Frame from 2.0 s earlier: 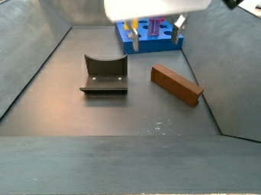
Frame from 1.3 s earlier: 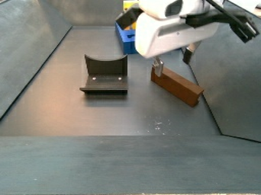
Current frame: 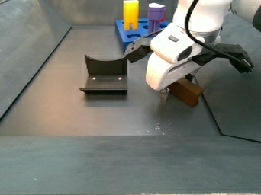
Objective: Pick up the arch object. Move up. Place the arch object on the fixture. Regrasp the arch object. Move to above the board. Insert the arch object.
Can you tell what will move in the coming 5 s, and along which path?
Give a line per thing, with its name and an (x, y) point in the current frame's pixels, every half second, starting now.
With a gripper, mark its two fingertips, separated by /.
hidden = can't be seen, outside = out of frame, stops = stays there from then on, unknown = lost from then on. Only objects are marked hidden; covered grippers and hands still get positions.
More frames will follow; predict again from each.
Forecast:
brown arch block: (176, 85) (177, 85) (176, 85) (175, 81) (178, 73) (181, 63) (185, 49) (187, 32) (179, 21) (164, 20) (150, 20)
gripper: (165, 97)/(185, 84) (172, 95)/(181, 89) (171, 94)/(180, 88) (169, 91)/(178, 85) (173, 81)/(183, 75) (175, 72)/(185, 67) (178, 58)/(189, 54) (182, 42)/(194, 38) (168, 31)/(181, 28) (150, 27)/(164, 27) (138, 26)/(152, 27)

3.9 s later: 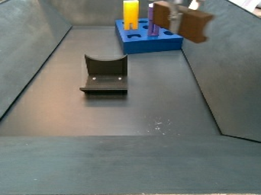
brown arch block: (181, 21) (167, 20) (153, 20) (137, 19) (117, 17) (104, 19) (104, 27) (105, 49) (104, 59) stops
gripper: (173, 32)/(186, 29) (153, 28)/(167, 27) (140, 26)/(154, 27) (129, 24)/(143, 26) (109, 20)/(124, 22) (95, 18)/(111, 19) (98, 28)/(113, 28) (99, 57)/(112, 57) (99, 65)/(112, 65) (90, 64)/(119, 63) (86, 44)/(118, 43)

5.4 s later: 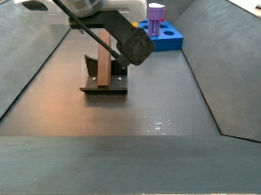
gripper: (84, 30)/(117, 29) outside outside outside outside outside outside outside outside stops

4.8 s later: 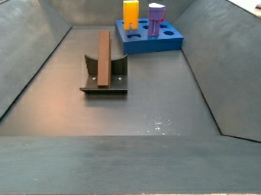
brown arch block: (104, 59) (104, 59) (104, 59) (104, 59) (104, 59) (104, 59) (104, 59) (112, 53) (116, 34) (121, 15) (124, 2)
gripper: outside outside outside outside (99, 23)/(131, 21) (98, 41)/(128, 39) (97, 51)/(125, 49) (105, 43)/(118, 42) (106, 21)/(121, 20) outside outside

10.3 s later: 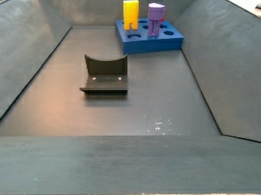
brown arch block: hidden hidden hidden hidden (134, 1) (135, 1) (136, 2) (135, 5) (133, 9) (134, 15) (133, 20)
gripper: outside outside outside outside outside outside outside outside outside (133, 2)/(134, 4) (132, 7)/(133, 9)

